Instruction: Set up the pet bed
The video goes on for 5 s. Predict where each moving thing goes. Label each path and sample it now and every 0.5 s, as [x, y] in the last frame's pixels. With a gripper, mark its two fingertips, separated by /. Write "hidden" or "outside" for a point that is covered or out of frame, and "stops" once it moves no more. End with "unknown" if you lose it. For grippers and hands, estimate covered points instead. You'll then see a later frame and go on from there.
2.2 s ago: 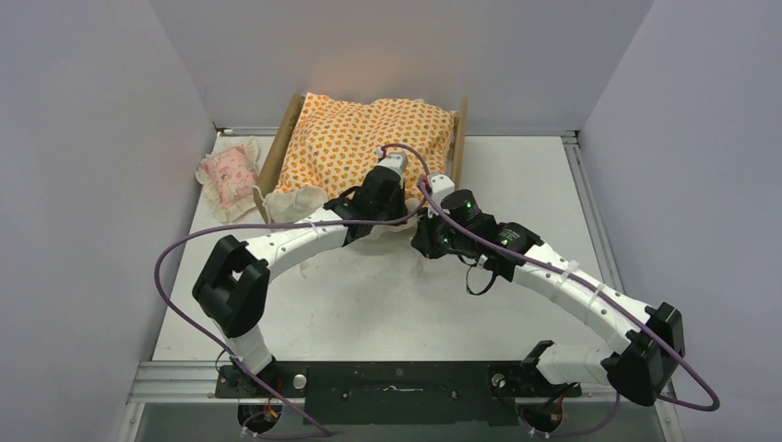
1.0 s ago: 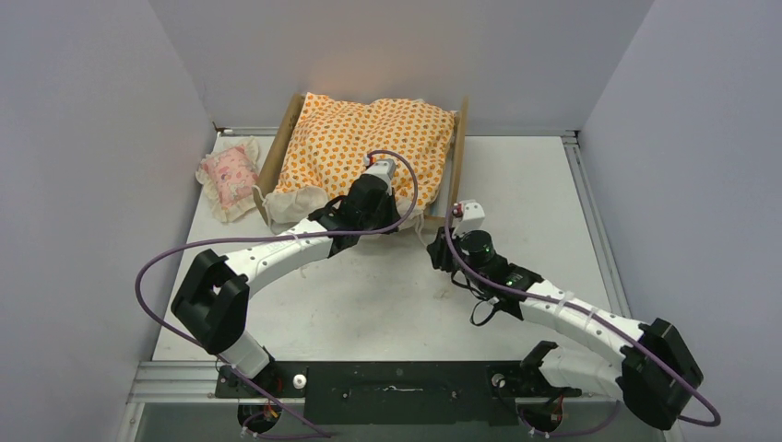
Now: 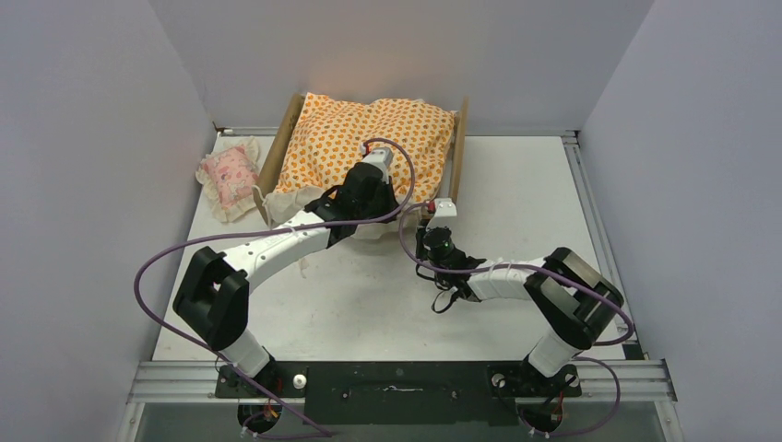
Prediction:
robot's right gripper: [417, 234]/[421, 234] [419, 223]/[422, 222] [417, 158]/[420, 157] [423, 153]/[427, 151] [437, 151]/[441, 148] [444, 144]/[447, 141] [438, 167]/[441, 164] [448, 156]/[451, 153] [436, 168]/[439, 164] [430, 198]/[433, 195] [442, 168]/[445, 165]

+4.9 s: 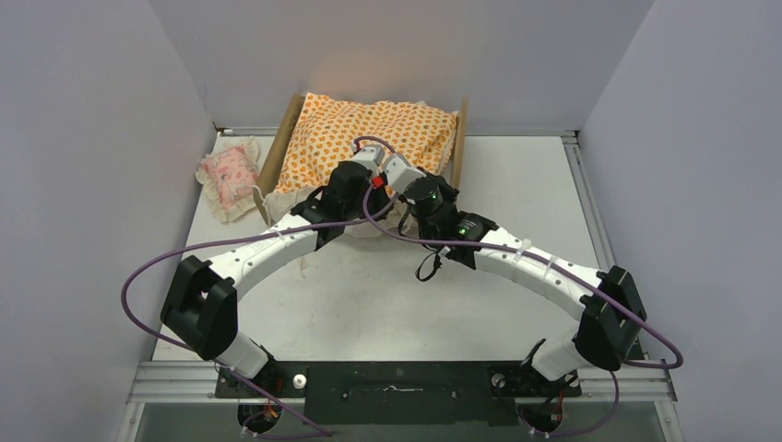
orange patterned cushion with white ruffle and ties: [362, 165] [362, 165] [362, 165] [370, 162] [380, 158] stops
wooden pet bed frame: [363, 171] [363, 171] [363, 171] [371, 165] [381, 158] stops
robot's left gripper: [391, 205]/[393, 205] [391, 206]/[392, 206] [394, 206]/[396, 207] [384, 199]/[407, 203] [365, 216]/[389, 221] [349, 251]/[372, 254] [345, 257]/[369, 260] [359, 270]/[382, 275] [406, 262]/[429, 267] [416, 262]/[433, 265] [422, 266]/[424, 266]
robot's right gripper: [438, 179]/[441, 176] [442, 177]/[448, 172] [452, 178]/[476, 168] [460, 175]/[470, 172] [472, 167]/[495, 164] [445, 246]/[469, 249] [440, 233]/[458, 239] [458, 253]/[461, 254] [483, 273]/[490, 275] [473, 266]/[491, 271] [465, 259]/[475, 263]

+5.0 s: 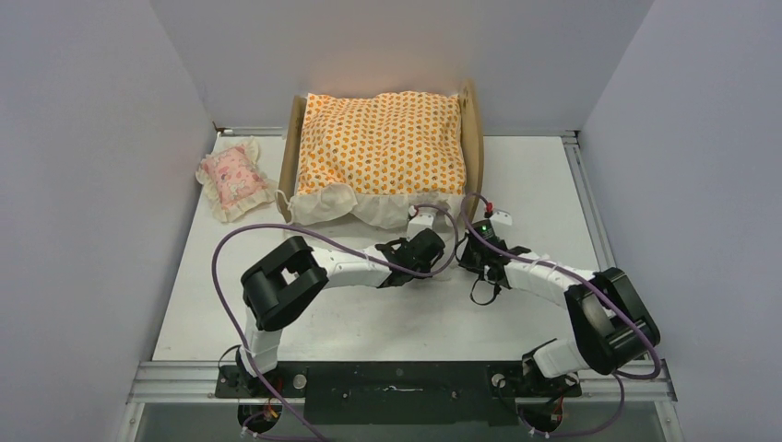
robot's left gripper: [422, 266]/[424, 266] [425, 282]/[427, 283] [419, 284]/[421, 284] [421, 279]/[423, 280] [444, 271]/[445, 271] [434, 286]/[446, 288] [419, 272]/[433, 274] [413, 262]/[427, 263] [428, 241]/[442, 243] [440, 236]/[455, 238] [441, 231]/[454, 231]
robot's right gripper: [465, 260]/[475, 263] [478, 285]/[484, 287] [459, 255]/[474, 260] [468, 267]/[471, 268] [478, 289]/[481, 290] [471, 290]/[475, 290] [439, 268]/[447, 270] [450, 279]/[466, 281] [456, 305]/[473, 307] [468, 307]/[471, 308] [463, 304]/[466, 304]

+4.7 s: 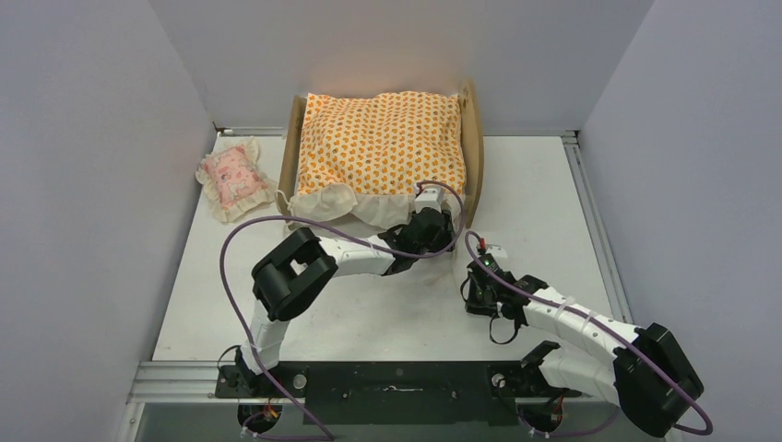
robot's left gripper: [441, 235]/[454, 235] [444, 227]/[457, 226] [450, 221]/[452, 221] [446, 223]/[447, 223] [446, 232]/[448, 232] [451, 232]/[452, 233] [454, 234]/[455, 234] [461, 229]/[462, 230] [458, 229]/[460, 230] [455, 230]/[460, 231] [433, 228]/[444, 227]
robot's right gripper: [466, 306]/[470, 307] [462, 304]/[465, 304] [466, 307]/[469, 307] [470, 249]/[473, 250] [455, 234]/[458, 235] [443, 234]/[450, 234] [452, 239]/[460, 240] [453, 242]/[463, 242] [449, 241]/[458, 242] [452, 240]/[455, 240] [459, 235]/[462, 235]

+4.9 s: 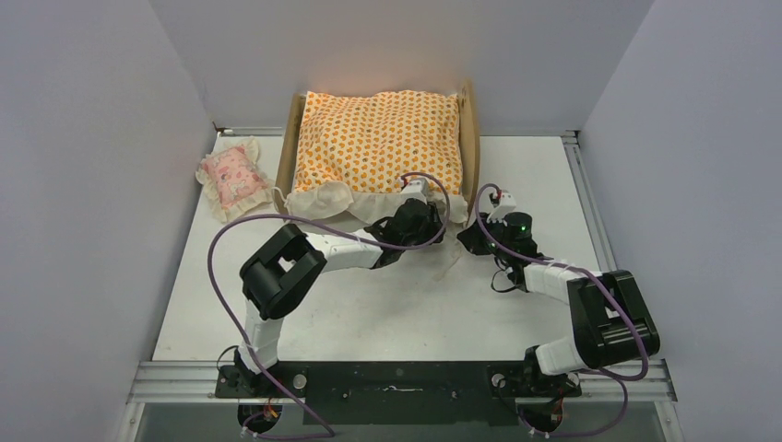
robot's left gripper: [432, 229]/[444, 229] [431, 225]/[446, 223] [430, 228]/[444, 227] [429, 232]/[431, 232] [432, 241]/[434, 241] [431, 245]/[432, 245] [418, 238]/[420, 238] [429, 234]/[443, 237] [444, 227]/[460, 236] [434, 239]/[453, 241] [429, 241]/[442, 241]
robot's right gripper: [459, 235]/[461, 235] [460, 235]/[463, 235] [460, 236]/[463, 236] [461, 238]/[466, 238] [447, 259]/[464, 260] [450, 259]/[461, 260] [475, 269]/[478, 270] [478, 280]/[482, 281] [476, 276]/[480, 277] [472, 274]/[475, 275] [469, 274]/[473, 275]

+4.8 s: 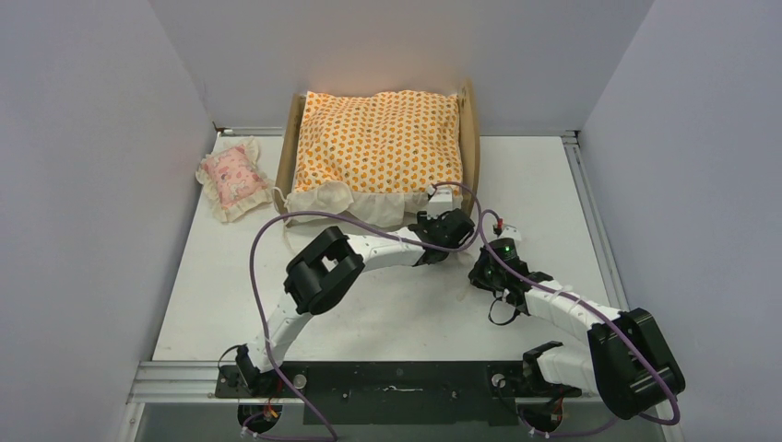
robot's left gripper: [430, 238]/[447, 238] [433, 243]/[435, 243] [426, 231]/[428, 231] [462, 157]/[464, 158] [458, 108]/[460, 108] [450, 90]/[453, 91] [433, 84]/[435, 84] [429, 86]/[431, 86] [480, 175]/[482, 176] [477, 286]/[491, 305] [333, 200]/[362, 204]
robot's right gripper: [470, 275]/[474, 276] [467, 273]/[470, 274] [471, 274]/[474, 275] [470, 273]/[473, 274] [467, 269]/[470, 270] [486, 260]/[489, 261] [503, 255]/[505, 257] [493, 261]/[495, 262] [478, 244]/[481, 245] [484, 237]/[498, 242] [459, 209]/[479, 207]

